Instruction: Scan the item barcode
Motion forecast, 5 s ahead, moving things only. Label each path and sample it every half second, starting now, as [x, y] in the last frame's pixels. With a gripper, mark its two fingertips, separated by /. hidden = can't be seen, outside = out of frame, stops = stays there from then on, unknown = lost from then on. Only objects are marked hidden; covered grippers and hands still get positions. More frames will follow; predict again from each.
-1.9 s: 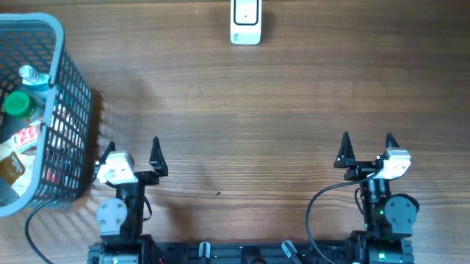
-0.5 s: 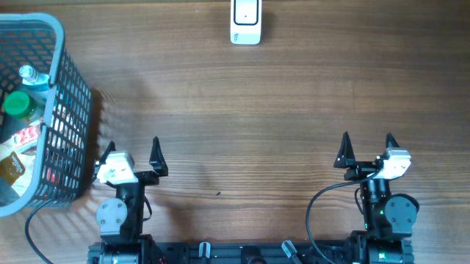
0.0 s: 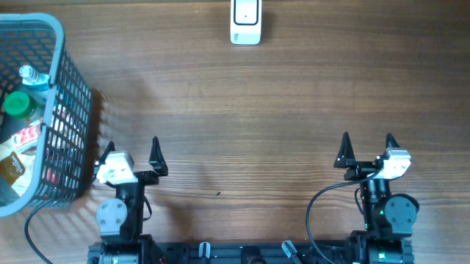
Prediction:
robot's left gripper: [114, 142]/[153, 138] [137, 131]/[176, 142] [124, 80]/[166, 88] [120, 60]/[160, 60] outside/[26, 33] outside outside outside/[14, 67] [1, 102]/[20, 66] [3, 98]/[21, 62] [3, 85]/[21, 49]

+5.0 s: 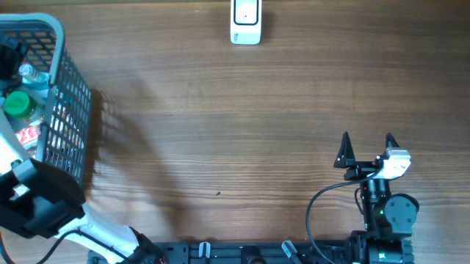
blue mouthwash bottle: [37, 80] [38, 80] [39, 81] [40, 81] [39, 80] [38, 76] [33, 66] [42, 61] [89, 51] [138, 48] [168, 56]
robot's left gripper: [3, 85]/[21, 49] [18, 83]/[38, 49] [38, 89]/[48, 70] [35, 83]/[41, 71] [27, 84]/[37, 64] [30, 77]/[33, 71] [2, 62]/[5, 55] outside [31, 33]/[35, 26] [113, 26]/[118, 21] [144, 41]/[150, 36]

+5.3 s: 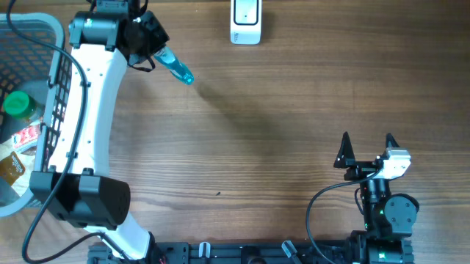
blue mouthwash bottle: [173, 65] [185, 78] [189, 79] stops
jar with green lid: [23, 107] [23, 107] [23, 107] [23, 107] [23, 107] [23, 107] [24, 108] [25, 108] [26, 108] [17, 99] [24, 64]
robot's left gripper: [151, 45]/[157, 40] [170, 60]/[177, 56] [170, 63]/[185, 56] [165, 63]/[195, 48] outside/[0, 30] outside [4, 110]/[31, 83] [13, 116]/[37, 91] [10, 115]/[24, 100] [5, 114]/[20, 98] outside

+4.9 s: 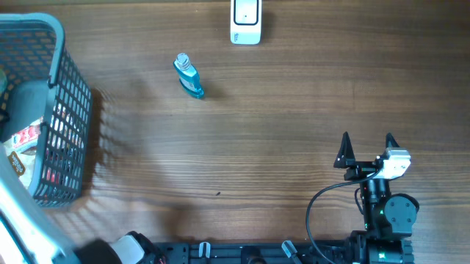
jar with green lid: [1, 81] [117, 42] [221, 65] [246, 85] [249, 92] [250, 98] [252, 103] stops
robot's left gripper: outside [106, 26]/[130, 17] [223, 56]/[245, 63] [249, 64]/[266, 74] [254, 85]/[264, 100] [255, 87]/[265, 115] outside/[212, 24] outside [7, 151]/[3, 113] [23, 151]/[17, 118] [28, 144]/[26, 126]

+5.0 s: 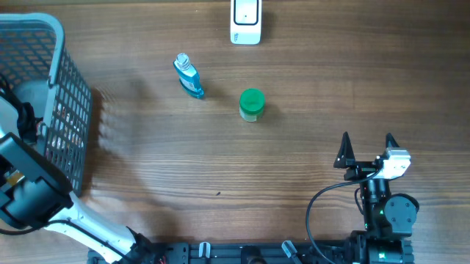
small red and white packet: [29, 134] [24, 125] [33, 79] [163, 40] hidden hidden [177, 112] stops
cream and brown snack bag: [26, 158] [26, 158] [26, 158] [26, 158] [26, 158] [26, 158] hidden [27, 156] [31, 150] [37, 133] [37, 134]
robot's left gripper: [29, 143]/[26, 127] [27, 137]/[25, 125] outside [182, 65]/[198, 54] [207, 94]/[219, 91] [192, 79]/[227, 78] outside [29, 150]/[22, 114] [44, 155]/[34, 130] [40, 142]/[40, 142] [27, 118]/[27, 118]

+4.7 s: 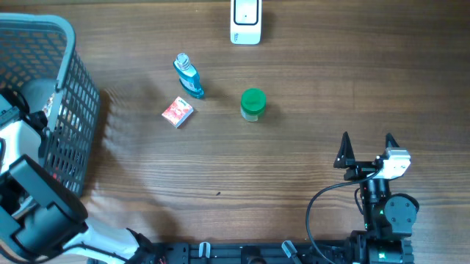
cream and brown snack bag: [37, 134] [37, 134] [37, 134] [40, 133] [43, 132] [44, 128] [32, 123] [20, 87] [71, 41] [157, 60] [204, 105]
robot's left gripper: [45, 137]/[45, 137] [25, 133]/[17, 108] [41, 174]/[34, 137] [47, 182]/[42, 147] [41, 170]/[37, 138] [45, 150]/[45, 150] outside outside outside [138, 35]/[138, 35] [200, 90]/[200, 90]

